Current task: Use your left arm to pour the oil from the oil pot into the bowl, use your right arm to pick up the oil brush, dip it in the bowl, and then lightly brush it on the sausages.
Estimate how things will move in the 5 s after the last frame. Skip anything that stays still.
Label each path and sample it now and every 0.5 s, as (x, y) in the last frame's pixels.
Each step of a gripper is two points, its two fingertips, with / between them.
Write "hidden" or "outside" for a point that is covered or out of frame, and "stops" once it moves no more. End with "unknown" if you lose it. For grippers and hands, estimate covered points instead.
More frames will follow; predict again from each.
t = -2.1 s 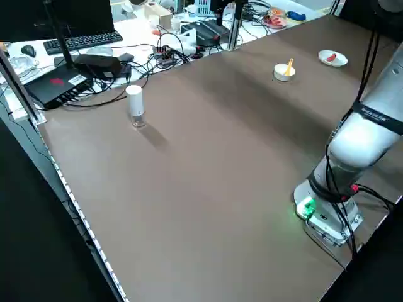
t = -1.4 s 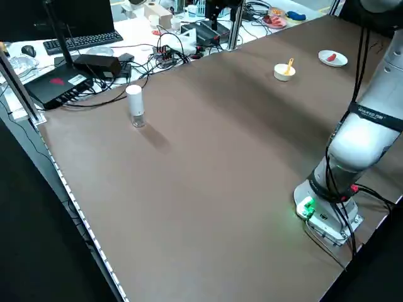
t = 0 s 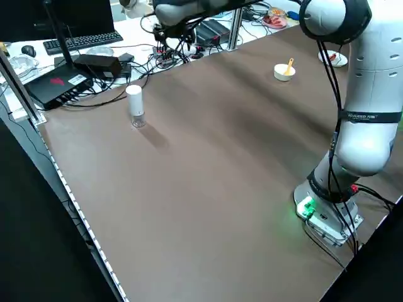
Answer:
white and clear oil bottle: (136, 106) (136, 106) (136, 106) (136, 106) (136, 106) (136, 106) (136, 106) (136, 106) (136, 106) (139, 99) (146, 85)
left gripper: (162, 50)/(188, 50) (149, 60)/(175, 60) (136, 70)/(162, 70) (123, 80)/(150, 80) (123, 86)/(150, 86) (122, 92)/(149, 91) (123, 97)/(149, 96) (124, 100)/(147, 99) (126, 103)/(145, 101) (130, 98)/(148, 96) (137, 82)/(155, 81)

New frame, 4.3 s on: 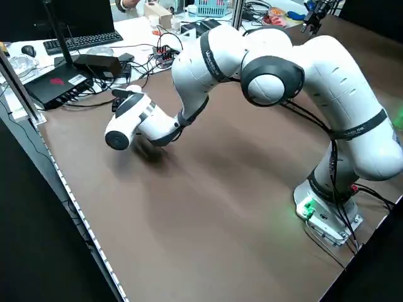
white and clear oil bottle: (136, 106) (143, 91) (150, 77) (159, 63) (195, 61) (228, 62) (249, 66) (258, 68) (266, 71) (268, 73) (267, 74)
left gripper: (127, 105)/(144, 103) (134, 89)/(151, 88) (141, 74)/(159, 73) (151, 59)/(168, 60) (189, 56)/(204, 59) (224, 56)/(237, 60) (247, 58)/(259, 64) (256, 61)/(267, 68) (265, 63)/(275, 71) (268, 65)/(276, 73) (268, 66)/(276, 75)
right gripper: (302, 32)/(310, 36) (301, 33)/(310, 36) (301, 33)/(309, 37) (300, 34)/(308, 38) (299, 35)/(307, 39) (297, 36)/(305, 41) (295, 38)/(303, 43) (294, 40)/(302, 44) (293, 41)/(301, 46) stops

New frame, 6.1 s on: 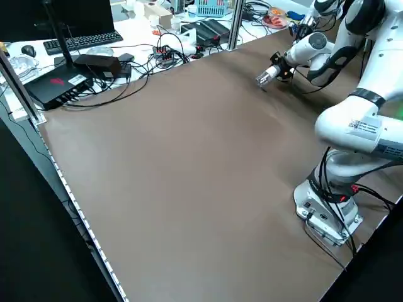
white and clear oil bottle: (269, 74) (269, 74) (260, 70) (249, 65) (238, 66) (227, 67) (217, 68) (208, 73) (199, 77) (193, 85) (190, 91)
left gripper: (269, 66)/(278, 75) (269, 66)/(278, 75) (259, 62)/(269, 70) (248, 57)/(258, 65) (236, 59)/(247, 65) (224, 61)/(236, 65) (212, 63)/(225, 67) (202, 67)/(216, 71) (192, 72)/(207, 76) (185, 79)/(200, 84) (182, 85)/(197, 89)
right gripper: (291, 46)/(298, 50) (291, 47)/(298, 51) (290, 49)/(298, 53) (289, 52)/(297, 56) (289, 55)/(295, 58) (289, 58)/(294, 60) (290, 60)/(292, 62) (289, 60)/(292, 61) (289, 60)/(292, 61) (290, 58)/(292, 60) (292, 53)/(294, 55)

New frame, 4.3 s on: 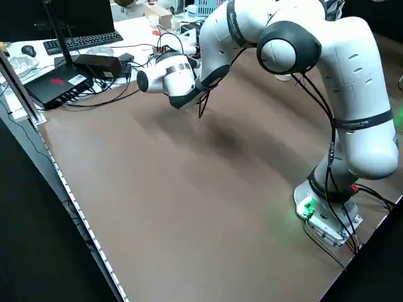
white and clear oil bottle: (194, 80) (191, 91) (189, 90) (186, 91) (182, 96) (182, 98) stops
left gripper: (187, 74)/(202, 79) (183, 85)/(199, 89) (181, 84)/(196, 89) (178, 86)/(193, 90) (175, 90)/(190, 95) (174, 92)/(191, 97) (173, 94)/(191, 99) (173, 85)/(193, 91) (175, 62)/(198, 69) (186, 54)/(209, 60) (203, 56)/(225, 59)
right gripper: (289, 60)/(292, 61) (290, 57)/(293, 58) (294, 49)/(296, 51) (301, 40)/(304, 41) (314, 32)/(316, 33) (320, 35)/(323, 36) (326, 37)/(329, 38) stops

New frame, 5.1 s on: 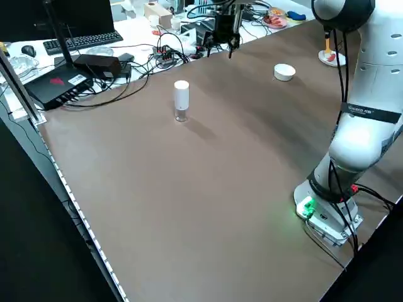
orange-handled oil brush: (327, 49) (330, 49) (332, 50) (334, 49) (332, 45) (322, 45) (308, 47) (294, 50) (290, 55) (288, 61) (286, 64)
left gripper: (208, 57)/(230, 59) (215, 50)/(236, 52) (221, 43)/(242, 45) (226, 37)/(247, 39) (222, 36)/(243, 38) (221, 34)/(242, 35) (222, 30)/(242, 31) (222, 26)/(242, 27) stops
right gripper: (326, 40)/(329, 40) (328, 40)/(331, 40) (331, 40)/(333, 40) (332, 39)/(335, 39) (330, 36)/(333, 36) (322, 35)/(324, 36) (310, 38)/(312, 39) (297, 40)/(300, 42) (293, 46)/(296, 47) (291, 51)/(294, 53) (290, 53)/(294, 56)

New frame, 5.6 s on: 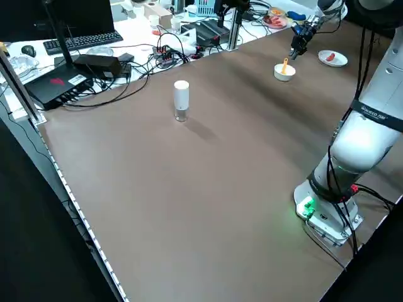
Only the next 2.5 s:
right gripper: (288, 56)/(295, 60) (301, 42)/(308, 45) (314, 28)/(321, 31) outside outside outside

